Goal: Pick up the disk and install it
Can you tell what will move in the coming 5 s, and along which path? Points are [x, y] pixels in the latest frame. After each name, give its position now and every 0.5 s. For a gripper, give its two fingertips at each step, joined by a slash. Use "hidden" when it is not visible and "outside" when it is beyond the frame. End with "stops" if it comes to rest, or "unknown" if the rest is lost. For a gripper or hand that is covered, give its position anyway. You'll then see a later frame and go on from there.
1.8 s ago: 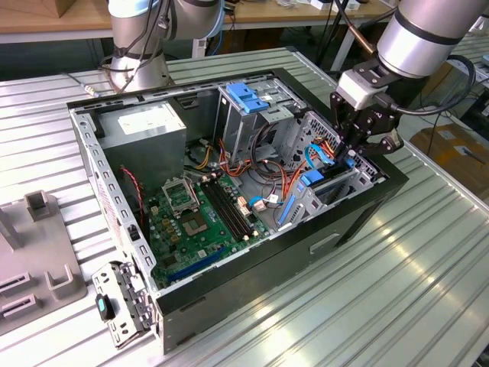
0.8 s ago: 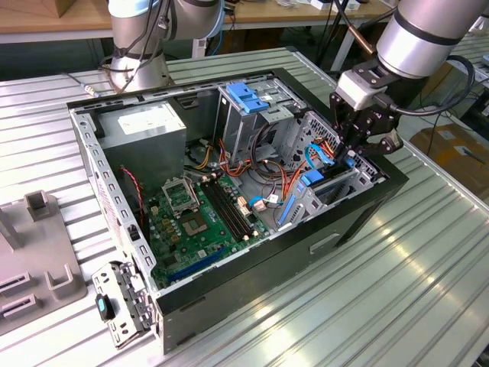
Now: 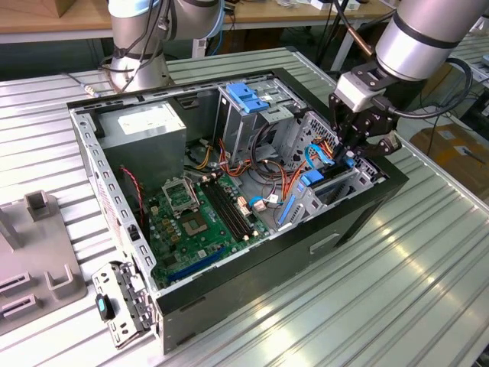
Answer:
gripper: [339, 155]/[341, 158] [339, 156]/[342, 158] [339, 156]/[342, 159] [339, 157]/[341, 160] [338, 158]/[341, 161] [338, 159]/[340, 161] [337, 160]/[340, 162] [337, 160]/[339, 163] [333, 155]/[344, 167] stops

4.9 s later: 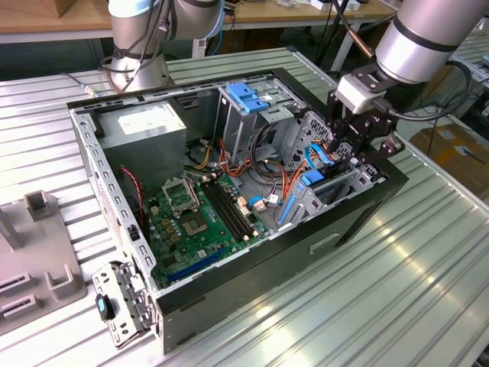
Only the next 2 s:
gripper: [334, 152]/[346, 165] [336, 148]/[349, 161] [339, 142]/[352, 156] stops

